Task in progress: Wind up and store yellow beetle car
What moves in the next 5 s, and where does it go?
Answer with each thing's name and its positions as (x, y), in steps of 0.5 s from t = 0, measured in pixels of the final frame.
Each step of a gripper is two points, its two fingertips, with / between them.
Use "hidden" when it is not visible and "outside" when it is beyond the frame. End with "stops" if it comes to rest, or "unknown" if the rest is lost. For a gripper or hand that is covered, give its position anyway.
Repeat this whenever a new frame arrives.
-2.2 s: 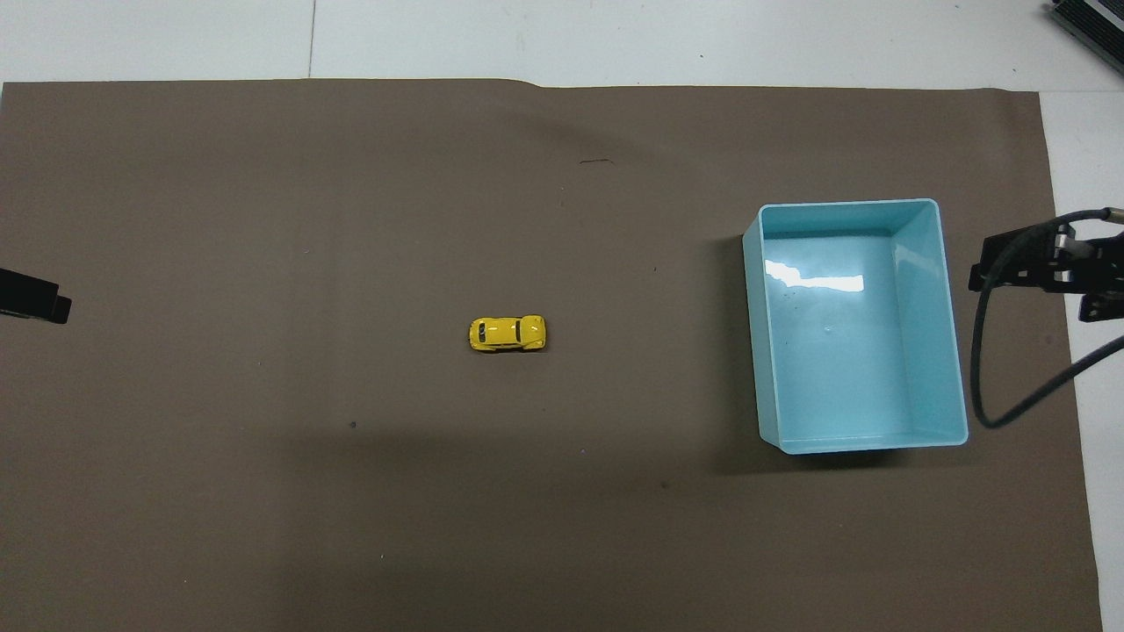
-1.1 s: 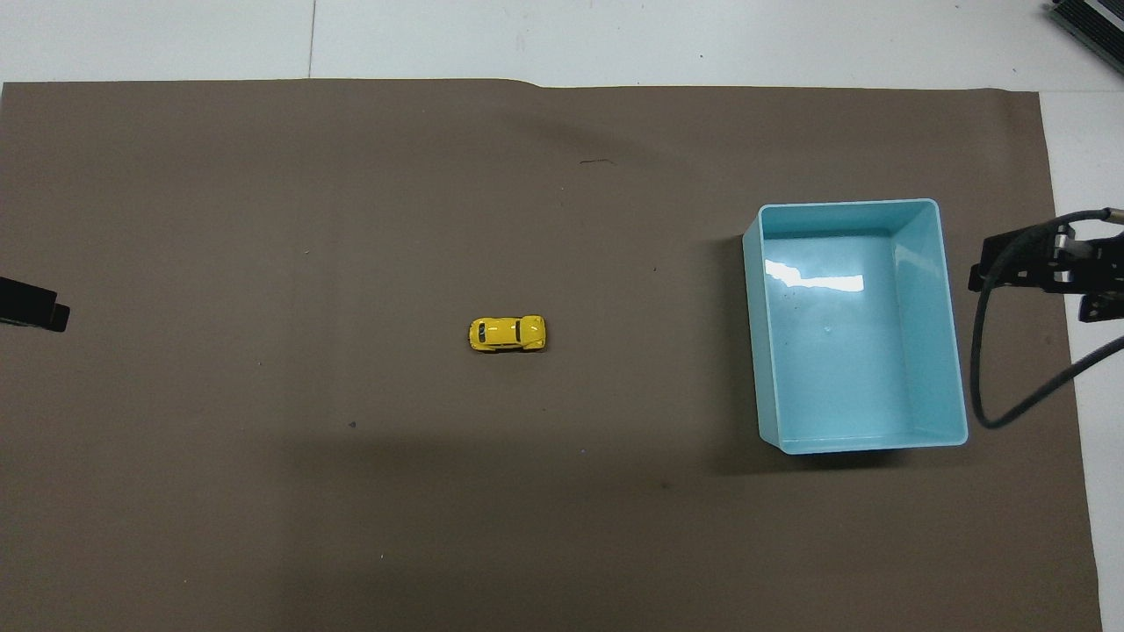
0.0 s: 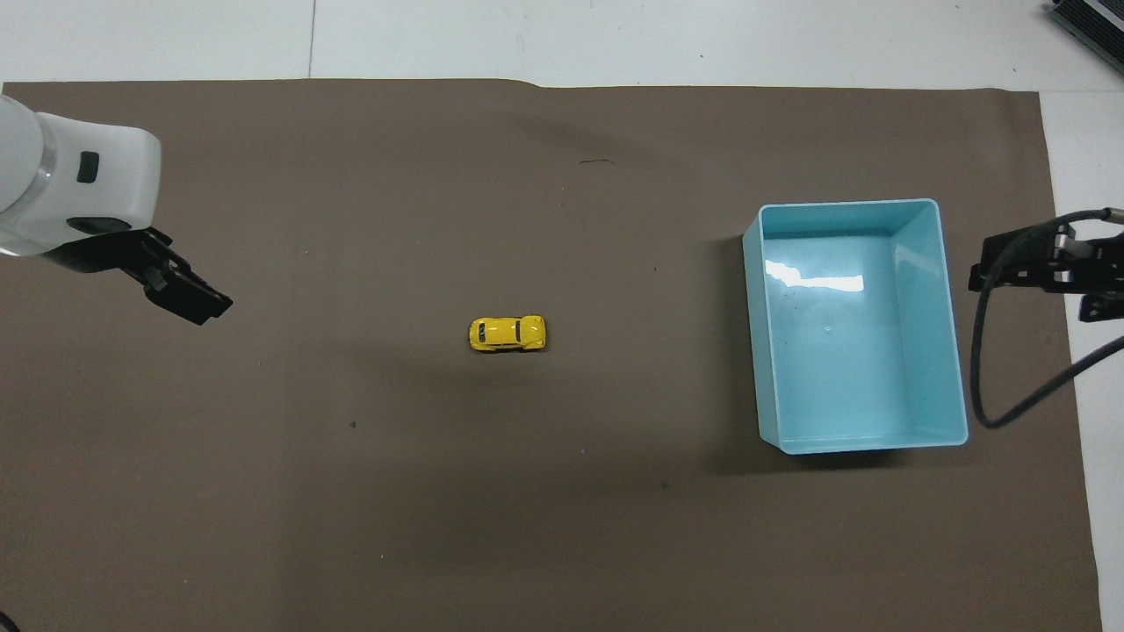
yellow beetle toy car: (508, 334) (508, 334) (508, 334) (508, 334) (508, 334) (508, 334) (508, 334) (486, 331) (449, 328) (413, 326) (381, 322)
robot's left gripper: (212, 306)/(154, 248) (265, 304)/(245, 233) (377, 305)/(366, 239) (458, 330)/(453, 266) (509, 356)/(502, 296) (513, 364)/(505, 306) (512, 352)/(507, 324) (486, 349)/(484, 322) (445, 343)/(443, 315) (411, 338)/(410, 310) (375, 332)/(374, 305)

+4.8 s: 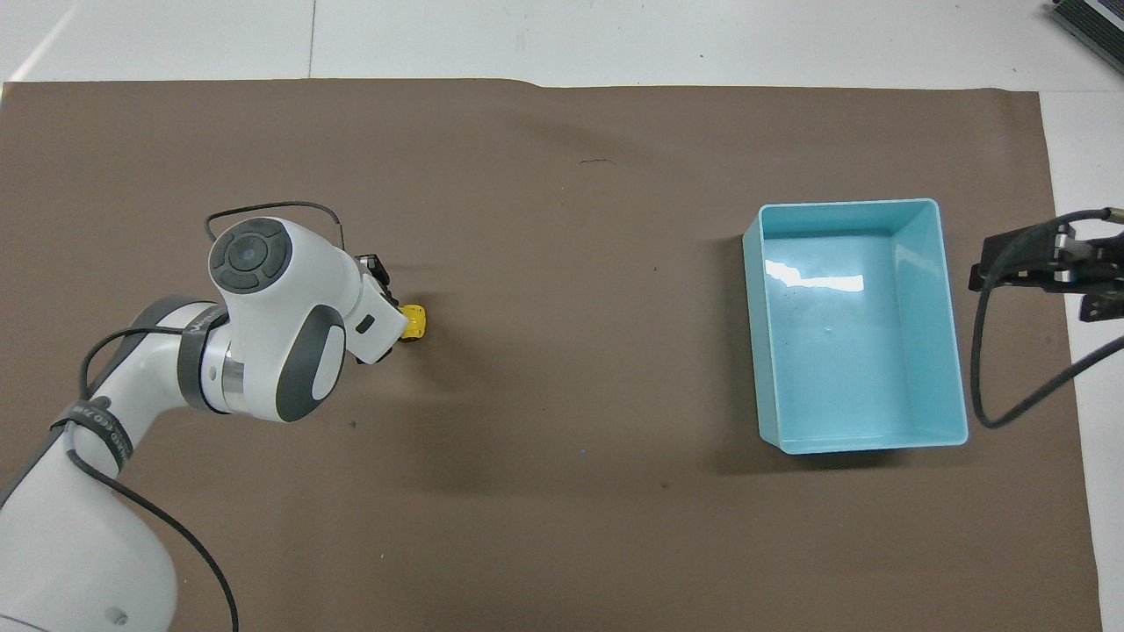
yellow beetle toy car: (388, 323) (373, 321) (495, 323) (685, 318) (703, 314) stops
robot's left gripper: (385, 334)/(384, 306) (361, 339)/(359, 299) (336, 322)/(318, 256) (268, 284)/(221, 228) (181, 269)/(107, 232) (117, 280)/(25, 254) (111, 290)/(17, 268) (68, 303)/outside stops
robot's right gripper: (1083, 307)/(978, 279) (1083, 307)/(978, 279) (1083, 307)/(978, 279) (1083, 307)/(978, 279) (1083, 307)/(978, 279) (1083, 307)/(978, 279) (1083, 307)/(978, 279) (1083, 307)/(978, 279) (1077, 309)/(972, 281) (1027, 302)/(923, 310) (995, 280)/(921, 345)

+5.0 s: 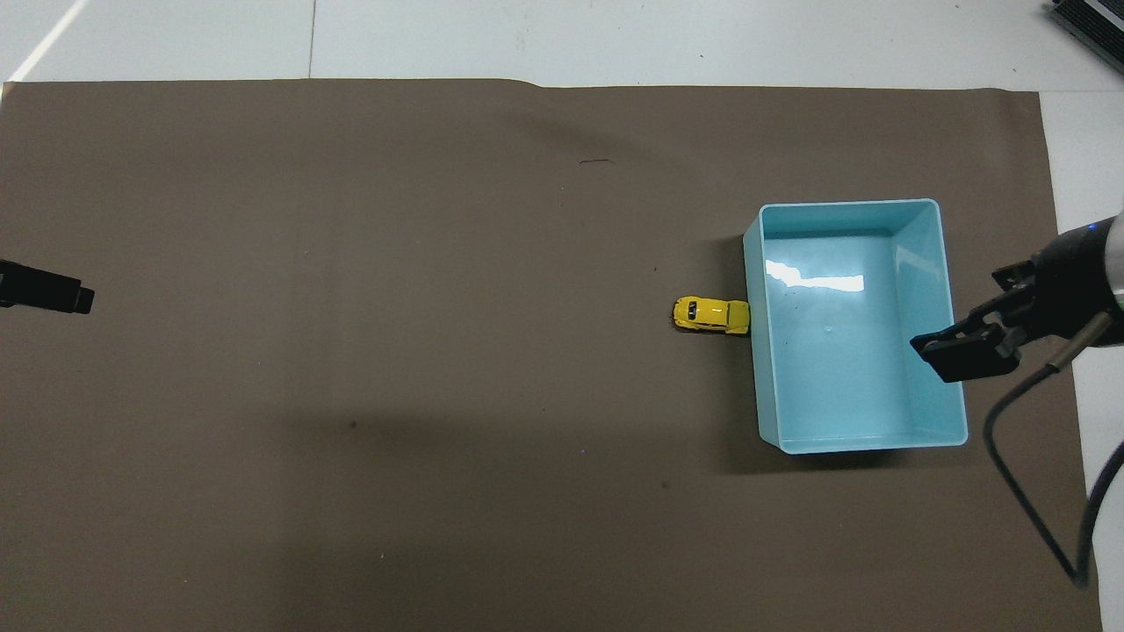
yellow beetle toy car: (711, 316) (711, 316) (711, 316) (711, 316) (711, 316) (711, 316) (711, 315) (710, 311) (684, 295) (673, 290) (709, 277)
robot's right gripper: (1000, 284)/(923, 345) (918, 264)/(878, 352) (806, 286)/(794, 368) (757, 284)/(749, 355) (740, 275)/(733, 340) (724, 272)/(717, 333) (722, 282)/(717, 330) (717, 294)/(715, 319) (683, 275)/(679, 301) (694, 257)/(689, 285) (726, 250)/(721, 278)

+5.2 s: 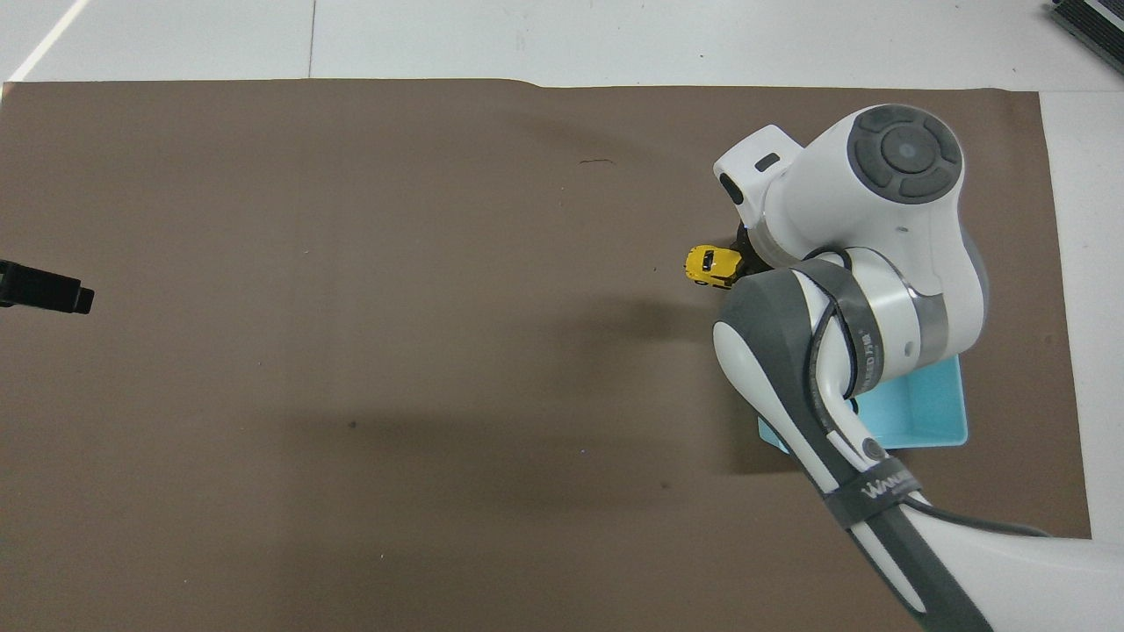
yellow beetle toy car: (727, 270) (785, 278) (855, 292) (848, 312) (836, 332) stops
robot's right gripper: (739, 251)/(735, 280) (795, 259)/(797, 289) (862, 274)/(867, 303) (849, 309)/(853, 336) (846, 318)/(850, 344) (839, 317)/(844, 349) (841, 295)/(850, 358) (877, 258)/(876, 328) (921, 260)/(880, 324) (965, 307)/(887, 337) (974, 317)/(888, 330)

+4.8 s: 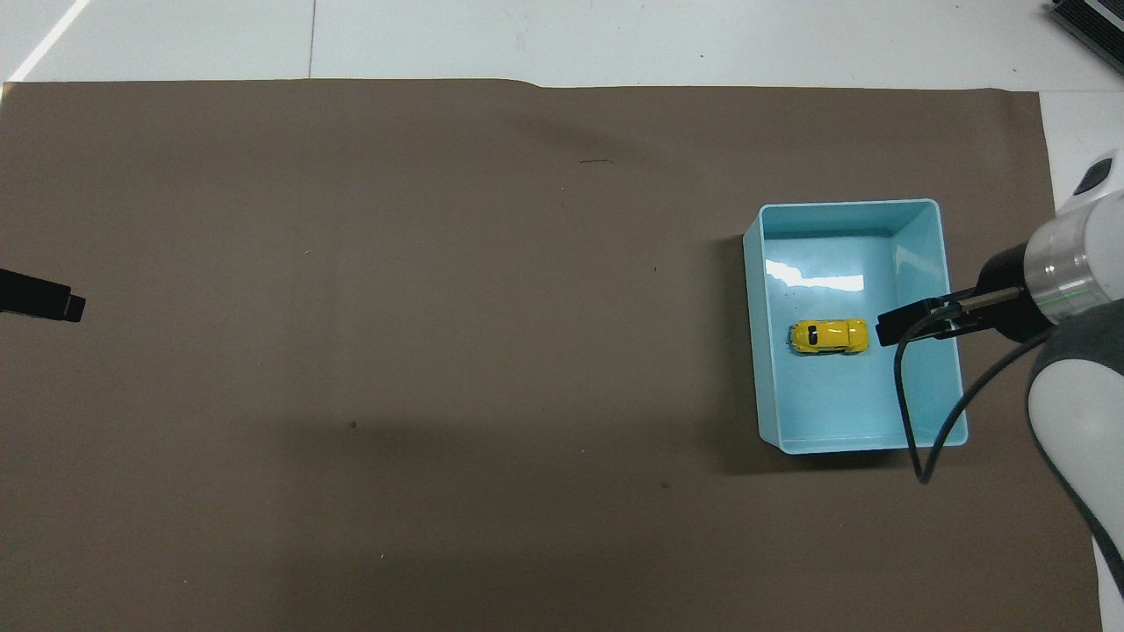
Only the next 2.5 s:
robot's right gripper: (969, 319)/(885, 334) (987, 309)/(901, 319) (1014, 284)/(926, 291) (1017, 283)/(926, 288) (1023, 296)/(931, 301) (1020, 314)/(928, 319)

